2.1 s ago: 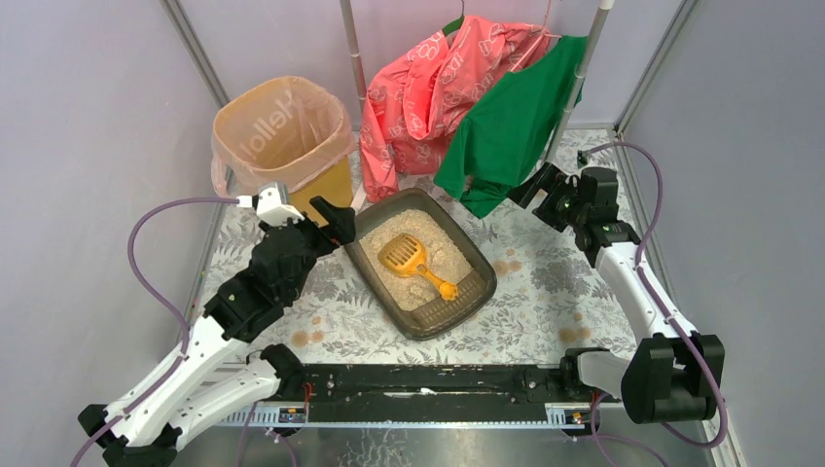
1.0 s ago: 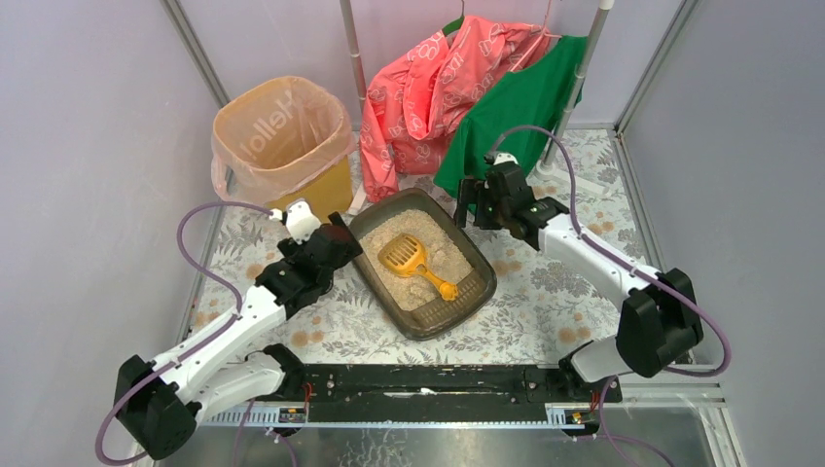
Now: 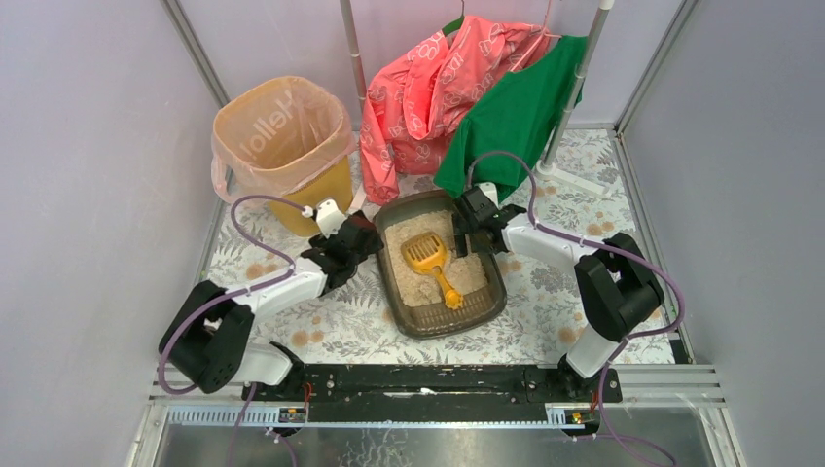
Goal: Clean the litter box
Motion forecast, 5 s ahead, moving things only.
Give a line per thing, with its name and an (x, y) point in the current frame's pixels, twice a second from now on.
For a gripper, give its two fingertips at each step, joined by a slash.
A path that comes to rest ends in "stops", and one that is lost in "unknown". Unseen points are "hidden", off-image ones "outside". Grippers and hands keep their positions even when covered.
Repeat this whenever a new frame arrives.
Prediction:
dark grey litter box: (440, 264) (463, 267) stops
yellow slotted litter scoop: (431, 266) (455, 268) stops
yellow bin with pink bag liner: (285, 152) (285, 152) (285, 152) (285, 152) (285, 152) (277, 159) (256, 179) (282, 189) (295, 204) (293, 213) (305, 217)
beige litter clump: (460, 264) (482, 271) stops
robot's left gripper: (345, 256)/(374, 239) (373, 255)/(403, 240) (336, 199)/(376, 191) (284, 130)/(330, 139) (279, 145)/(317, 155) (293, 161)/(316, 167) (299, 172)/(301, 173) (350, 179)/(351, 180) (334, 217)/(336, 218) (352, 227)/(353, 228) (363, 230)/(364, 230)
robot's right gripper: (468, 249)/(503, 245) (495, 240)/(531, 245) (475, 218)/(509, 220) (466, 217)/(499, 218) (453, 213)/(485, 212) (453, 217)/(483, 217) (454, 222)/(485, 222) (455, 220)/(486, 220) (456, 220)/(488, 218) (462, 215)/(495, 214) (465, 215)/(499, 214)

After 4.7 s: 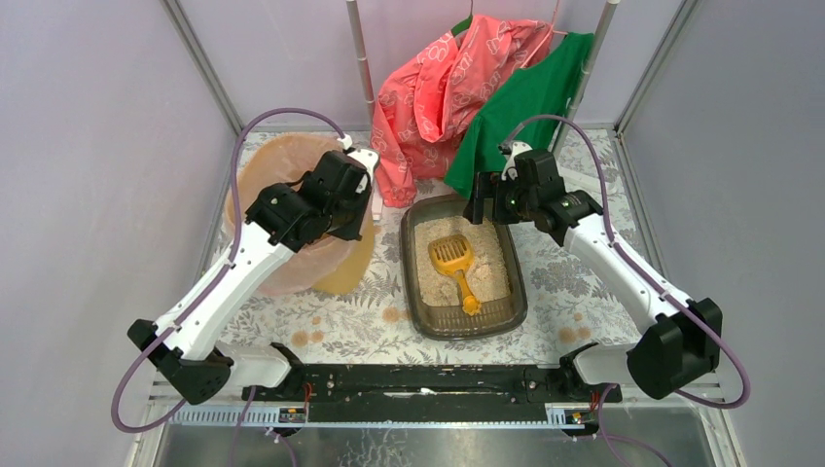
yellow slotted litter scoop: (455, 268) (455, 268) (455, 268) (455, 268) (455, 268) (457, 268) (460, 259) (464, 251) (466, 240) (473, 242) (479, 245)
robot's left gripper: (357, 225)/(358, 226) (351, 231)/(375, 239) (334, 206)/(378, 215) (361, 181)/(402, 188) (419, 219)/(455, 234) (402, 221)/(439, 235) (412, 231)/(447, 244) (416, 228)/(452, 239) (418, 212)/(450, 228) (418, 219)/(441, 248) (424, 213)/(446, 249)
robot's right gripper: (464, 213)/(497, 212) (466, 218)/(499, 217) (471, 215)/(506, 214) (469, 248)/(500, 244) (459, 273)/(490, 267) (453, 290)/(475, 285) (464, 283)/(471, 282) (464, 271)/(472, 270) (472, 263)/(478, 263) (473, 262)/(475, 263) (487, 276)/(485, 278)

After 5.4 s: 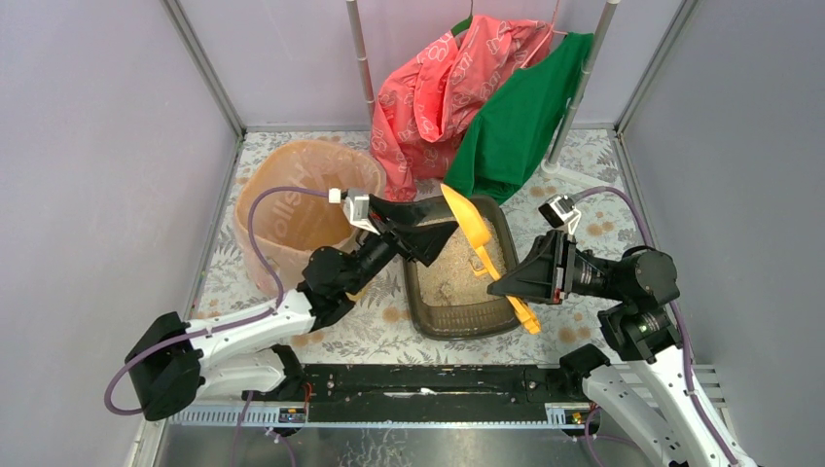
yellow slotted litter scoop: (485, 250) (485, 256) (485, 257) (485, 260) (481, 246) (481, 207) (491, 185) (498, 187) (501, 188) (498, 199) (494, 216)
robot's left gripper: (433, 203)/(453, 220) (422, 192)/(415, 203) (453, 215)/(442, 229) (473, 226)/(470, 231) (467, 228)/(467, 228) (469, 176)/(469, 176) (468, 193)/(468, 193) (479, 191)/(479, 191) (485, 197)/(485, 197) (487, 212)/(495, 200) (455, 212)/(480, 226)
robot's right gripper: (491, 283)/(487, 284) (492, 292)/(489, 292) (491, 290)/(487, 290) (490, 291)/(486, 291) (493, 284)/(490, 283) (524, 252)/(545, 246) (529, 252)/(557, 240) (522, 239)/(533, 233) (527, 237)/(533, 232) (524, 245)/(529, 241) (525, 242)/(529, 240)

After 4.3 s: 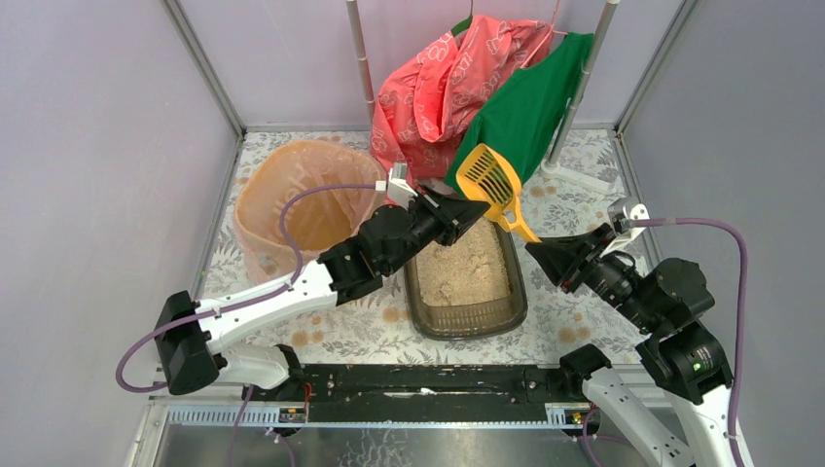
yellow slotted litter scoop: (500, 192) (496, 209) (491, 226) (490, 243) (492, 263) (492, 267) (486, 239) (480, 207) (484, 205) (485, 213) (487, 222)
robot's left gripper: (484, 202)/(484, 202) (474, 214)/(498, 209) (445, 213)/(467, 244) (452, 219)/(468, 259) (438, 207)/(459, 238) (465, 244)/(465, 244) (452, 226)/(452, 226) (444, 208)/(444, 208) (448, 207)/(448, 207) (452, 221)/(452, 221) (448, 231)/(450, 218)
robot's right gripper: (526, 241)/(530, 238) (523, 244)/(527, 241) (521, 251)/(525, 248) (529, 285)/(531, 281) (528, 308)/(530, 304) (522, 308)/(524, 305) (565, 275)/(589, 258) (554, 250)/(577, 241) (522, 209)/(543, 196) (516, 193)/(522, 189) (515, 198)/(519, 195)

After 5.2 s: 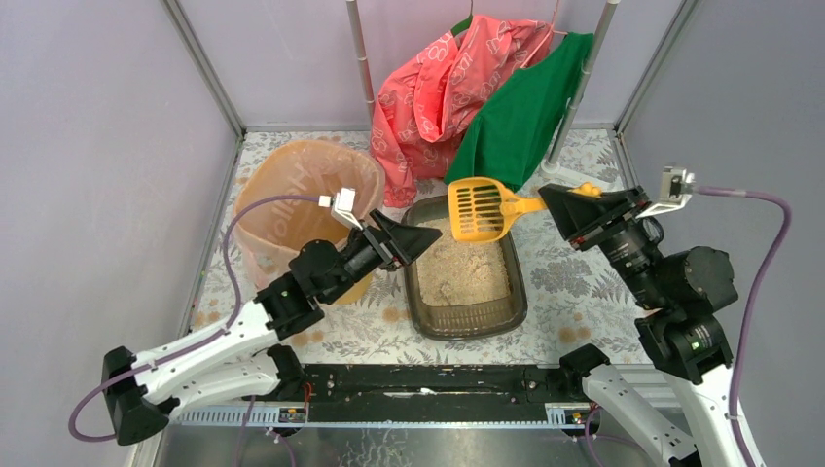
yellow slotted litter scoop: (509, 206) (495, 217) (484, 228) (477, 237) (468, 244) (460, 251) stops
beige litter clump: (482, 271) (482, 271) (482, 271) (479, 271) (459, 270) (440, 268) (438, 268) (438, 268) (438, 268) (427, 261) (432, 259)
robot's left gripper: (422, 237)/(438, 231) (383, 229)/(412, 232) (415, 207)/(446, 218) (341, 189)/(377, 198) (311, 197)/(349, 202) (310, 202)/(348, 206) (314, 207)/(352, 211) (319, 209)/(358, 214) (320, 211)/(358, 215) (318, 212)/(356, 216) (314, 213)/(351, 216)
robot's right gripper: (540, 184)/(544, 182) (506, 188)/(511, 188) (490, 207)/(495, 208) (484, 209)/(490, 209) (475, 216)/(480, 216) (470, 230)/(474, 231) (483, 235)/(486, 237) (500, 239)/(503, 241) (479, 235)/(482, 236) (468, 228)/(470, 230) (479, 234)/(481, 236)

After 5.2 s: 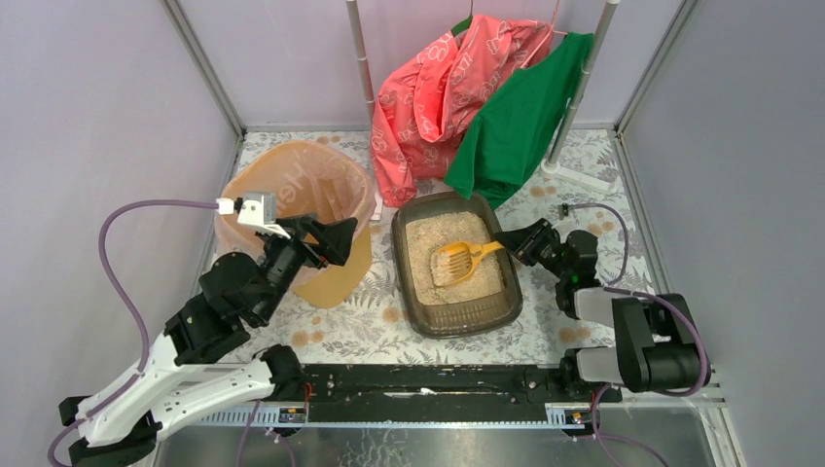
yellow slotted litter scoop: (469, 258) (488, 254) (490, 248) (485, 248) (486, 241) (487, 228) (471, 238) (460, 223) (431, 210) (384, 209) (337, 208)
beige litter clump: (442, 262) (465, 254) (467, 245) (462, 248) (464, 242) (464, 234) (450, 245) (437, 230) hidden hidden hidden
robot's left gripper: (319, 215)/(357, 218) (325, 215)/(363, 220) (336, 215)/(374, 221) (339, 215)/(377, 221) (336, 211)/(374, 217) (252, 184)/(301, 174) (228, 207)/(275, 191) (217, 222)/(261, 204) (224, 233)/(268, 216) (218, 244)/(261, 227) (219, 248)/(260, 230)
robot's right gripper: (495, 234)/(497, 236) (523, 236)/(523, 239) (525, 231)/(525, 233) (518, 232)/(517, 235) (520, 225)/(520, 227) (524, 195)/(525, 196) (499, 217)/(500, 220) (492, 206)/(493, 208) (465, 149)/(466, 151) (392, 129)/(394, 130) (319, 174)/(323, 171)

